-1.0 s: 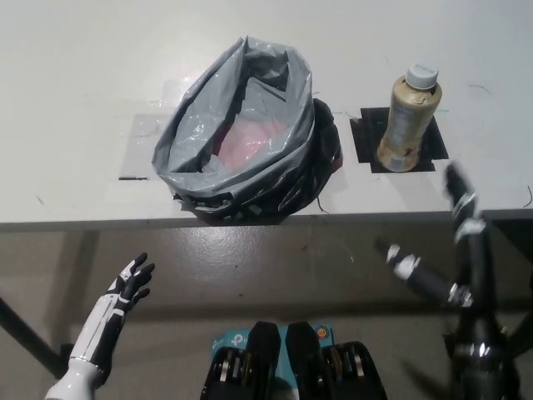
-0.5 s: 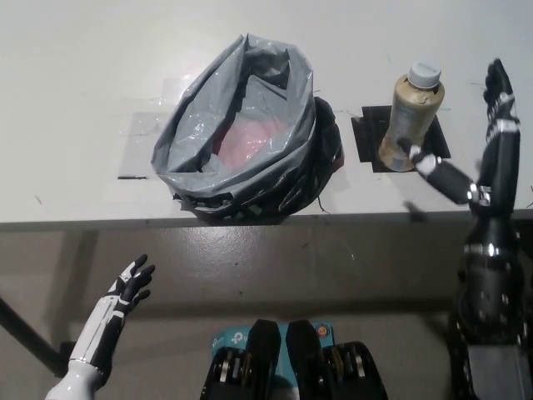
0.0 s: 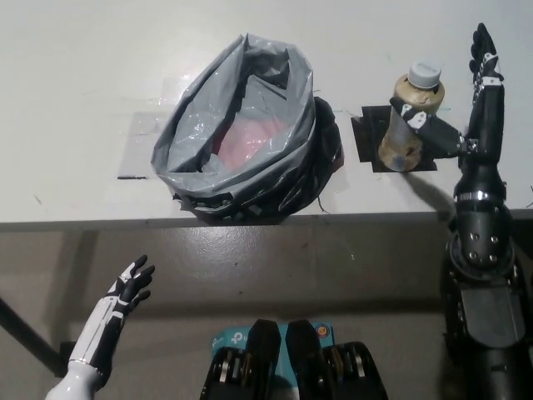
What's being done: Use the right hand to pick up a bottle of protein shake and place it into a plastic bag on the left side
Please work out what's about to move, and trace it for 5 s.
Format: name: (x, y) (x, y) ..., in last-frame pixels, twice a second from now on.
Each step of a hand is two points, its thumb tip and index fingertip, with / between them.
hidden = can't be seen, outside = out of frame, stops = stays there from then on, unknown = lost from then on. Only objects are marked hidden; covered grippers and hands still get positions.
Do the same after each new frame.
protein shake bottle: (411, 118) (411, 118) (413, 118) (435, 78) (439, 27) (287, 2) (230, 38) (235, 72) (239, 115) (242, 119) (242, 119)
left hand: (150, 277)/(145, 257) (150, 278)/(145, 257) (151, 277)/(146, 256) (152, 275)/(146, 253) (152, 273)/(146, 252) (152, 273)/(147, 252) (163, 281)/(151, 247) (169, 276)/(153, 238) (171, 267)/(154, 229) (171, 264)/(154, 227) (166, 256)/(156, 223)
right hand: (392, 100)/(481, 25) (387, 120)/(457, 50) (386, 137)/(443, 91) (407, 97)/(456, 92) (408, 41)/(464, 33) (263, 17)/(310, 0) (230, 72)/(261, 22) (245, 113)/(264, 59) (244, 153)/(262, 76) (236, 83)/(276, 0) (289, 86)/(366, 20)

